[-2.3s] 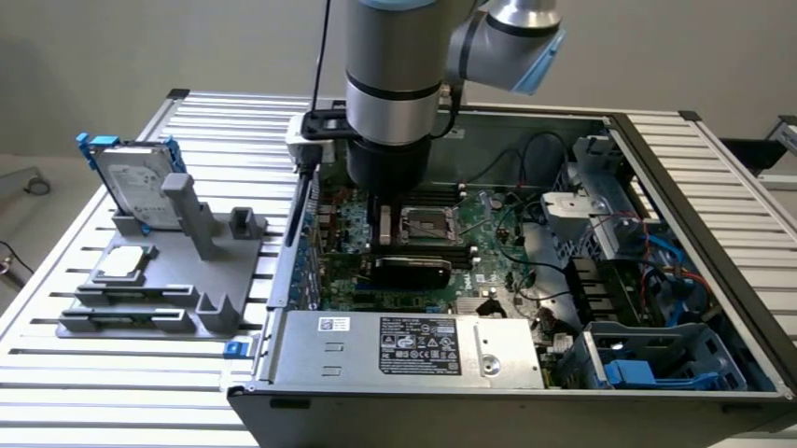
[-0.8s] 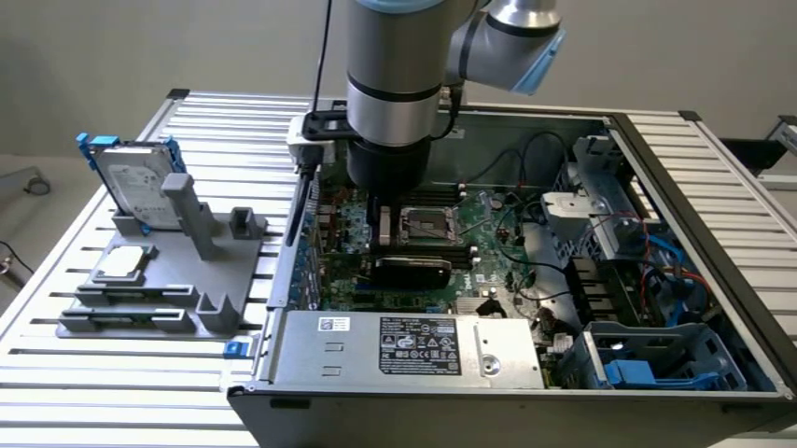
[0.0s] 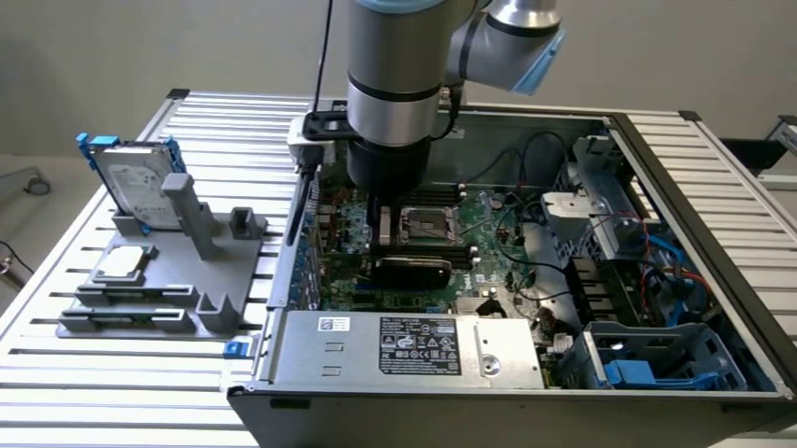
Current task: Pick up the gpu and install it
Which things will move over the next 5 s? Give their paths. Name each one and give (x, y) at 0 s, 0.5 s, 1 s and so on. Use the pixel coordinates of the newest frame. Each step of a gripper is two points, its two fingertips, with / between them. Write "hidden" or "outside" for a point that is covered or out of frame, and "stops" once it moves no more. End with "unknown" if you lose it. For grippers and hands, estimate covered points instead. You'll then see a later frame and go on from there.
gripper: (379, 251)/(379, 251) (379, 251)/(379, 252) (379, 251)/(379, 251) (379, 250)/(379, 251) (379, 250)/(379, 251) (379, 250)/(379, 251) (379, 246)/(379, 246) (376, 244)/(376, 244) (366, 244)/(366, 244) (355, 244)/(355, 244) (351, 244)/(351, 244)

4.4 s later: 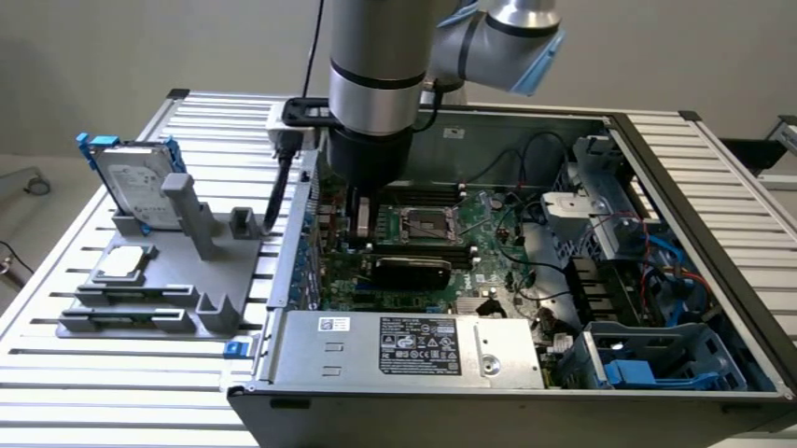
gripper: (357, 244)/(357, 244) (352, 244)/(352, 244) (349, 244)/(349, 244) (346, 244)/(346, 244) (344, 243)/(344, 243) (340, 245)/(340, 245) (337, 245)/(337, 245) (333, 243)/(333, 243) (328, 241)/(328, 242) stops

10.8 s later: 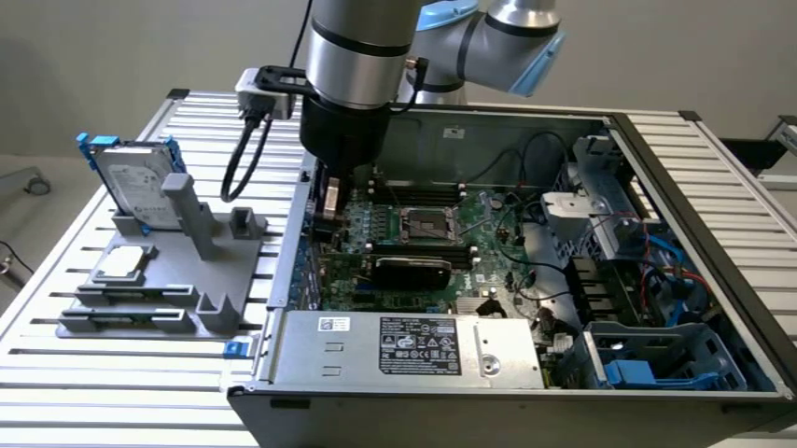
gripper: (323, 238)/(323, 238) (322, 237)/(322, 238) (322, 237)/(322, 237) (322, 238)/(322, 238) (322, 238)/(322, 239) (322, 235)/(322, 236) (323, 231)/(323, 232) (337, 233)/(336, 233) (354, 234)/(354, 234) (373, 234)/(373, 234) (394, 233)/(394, 234)

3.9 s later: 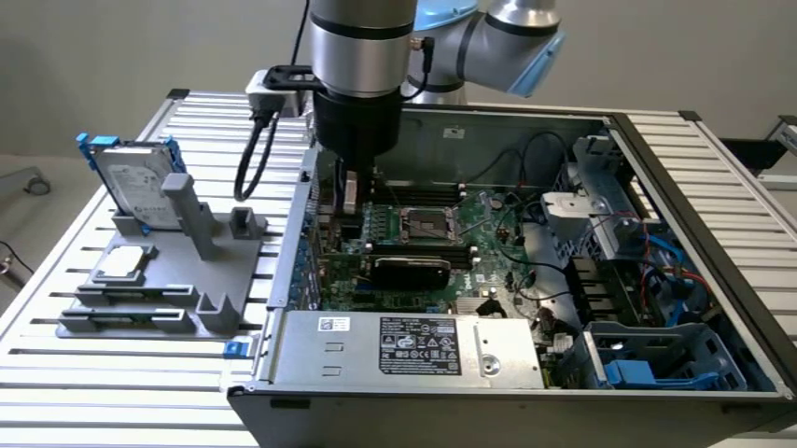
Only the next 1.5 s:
gripper: (350, 234)/(350, 234) (369, 234)/(369, 234) (390, 233)/(390, 234) (404, 233)/(404, 233)

